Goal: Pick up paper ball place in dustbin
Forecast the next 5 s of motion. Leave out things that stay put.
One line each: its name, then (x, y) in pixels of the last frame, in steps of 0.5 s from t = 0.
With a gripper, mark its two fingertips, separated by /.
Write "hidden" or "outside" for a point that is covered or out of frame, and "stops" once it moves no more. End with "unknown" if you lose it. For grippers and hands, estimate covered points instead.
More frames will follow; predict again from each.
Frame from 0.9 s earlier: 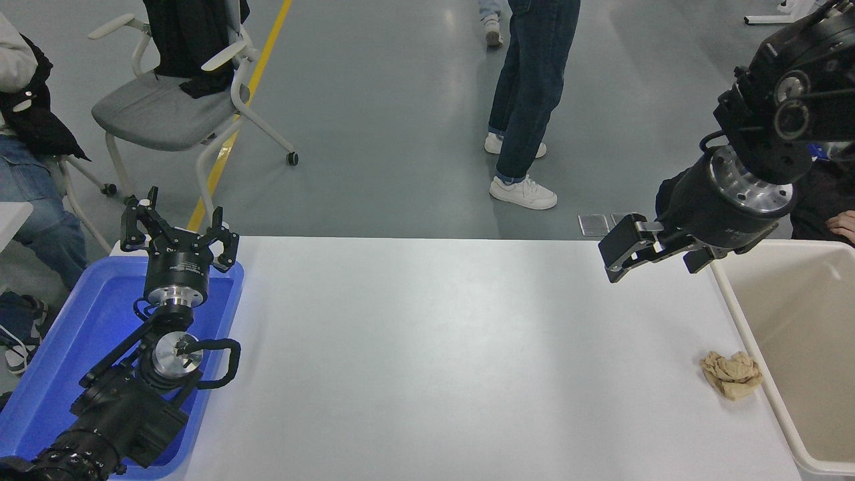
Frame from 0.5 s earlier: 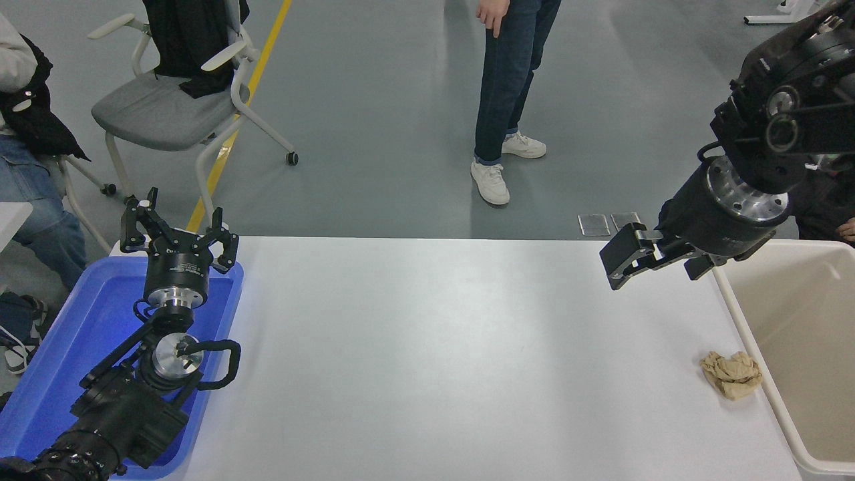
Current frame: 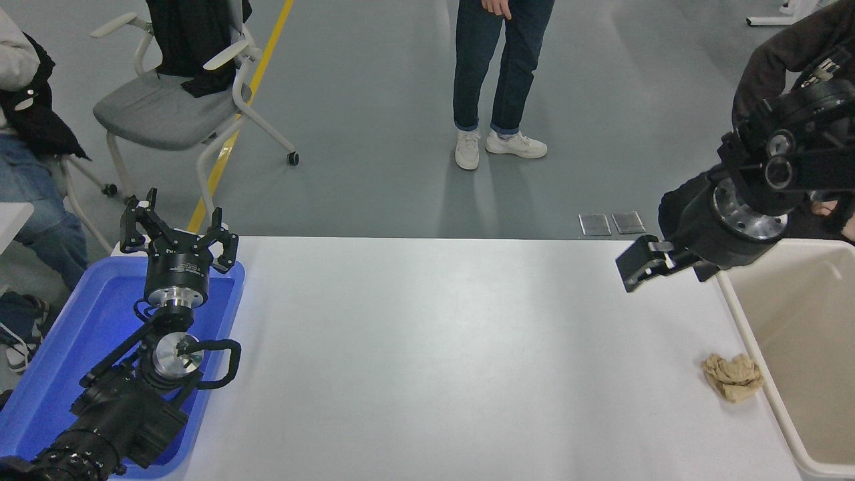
crumpled brown paper ball: (731, 374) (731, 374) (731, 375) (732, 377) (729, 381) (737, 362) (789, 297) (838, 246) hidden hidden (820, 347)
robot's right gripper: (636, 285)/(702, 277) (732, 324)/(795, 322) (722, 350)/(780, 360) (727, 361)/(773, 372) (737, 371)/(737, 371) (729, 364)/(729, 364) (791, 278)/(791, 278) outside outside outside (837, 327)/outside

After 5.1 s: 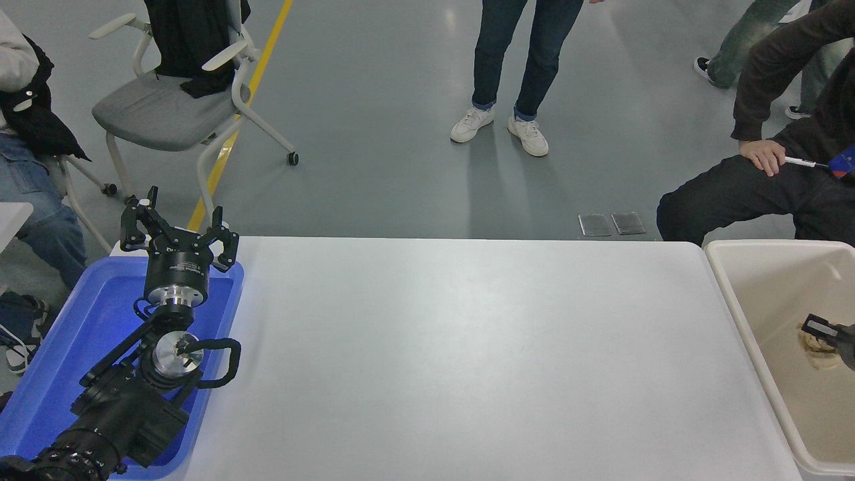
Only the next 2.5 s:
robot's right gripper: (810, 323)/outside (788, 320)/(845, 348) (747, 270)/(804, 290) (683, 222)/(734, 241) (621, 151)/(645, 194) (612, 116)/(586, 170)

